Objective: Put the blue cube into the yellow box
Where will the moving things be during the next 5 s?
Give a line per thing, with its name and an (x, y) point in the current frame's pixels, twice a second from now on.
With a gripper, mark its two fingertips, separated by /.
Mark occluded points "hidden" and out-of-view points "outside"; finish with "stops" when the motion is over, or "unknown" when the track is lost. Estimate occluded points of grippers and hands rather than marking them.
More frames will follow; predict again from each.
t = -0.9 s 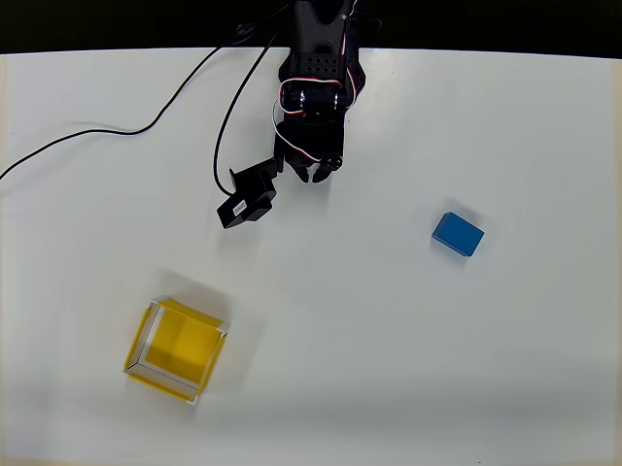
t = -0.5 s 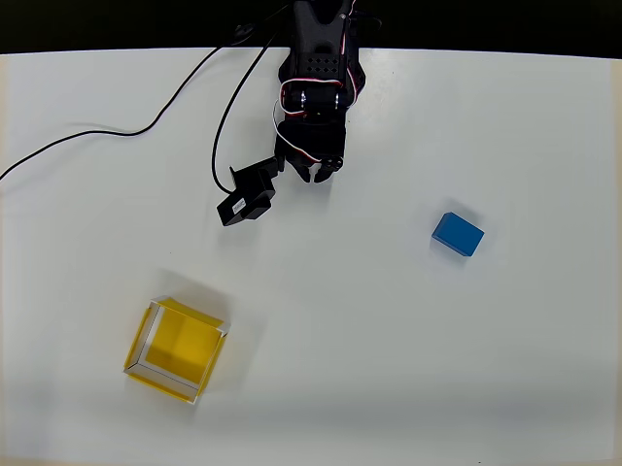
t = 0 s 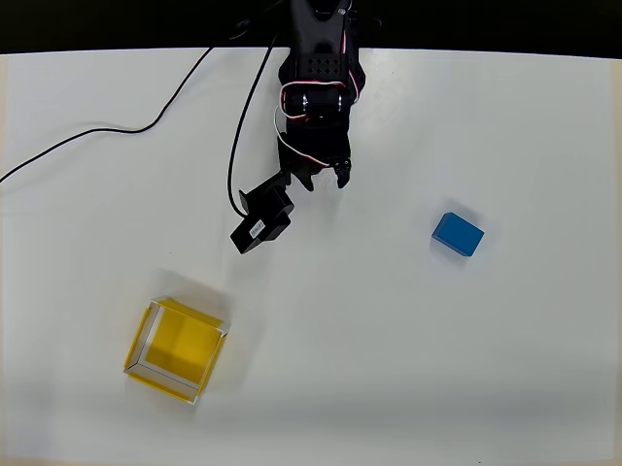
blue cube: (458, 234) (458, 234) (458, 234) (458, 234) hidden hidden (459, 235) (452, 244) (438, 255) (363, 317) (215, 329)
gripper: (313, 191)/(334, 189) (358, 235)/(410, 219) (406, 248)/(470, 220) (415, 266)/(469, 224) (441, 264)/(487, 217) (449, 264)/(489, 221) (452, 254)/(486, 221) (441, 256)/(464, 234) (432, 270)/(449, 253) (357, 331)/(380, 318) (193, 343)/(222, 348)

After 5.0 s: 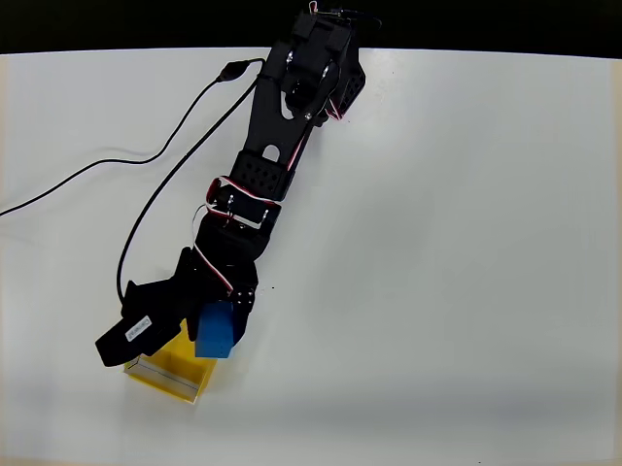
blue cube: (215, 329) (150, 346) (163, 365) (172, 363) (182, 361) stops
gripper: (193, 343)/(222, 348) (122, 357)/(149, 370) (146, 381)/(171, 392) (156, 375)/(181, 384) (159, 359)/(198, 373) (205, 376)/(249, 384) (286, 305)/(328, 304) (299, 247)/(326, 246) (301, 222)/(312, 222) (305, 192)/(305, 192) (306, 180)/(306, 180)

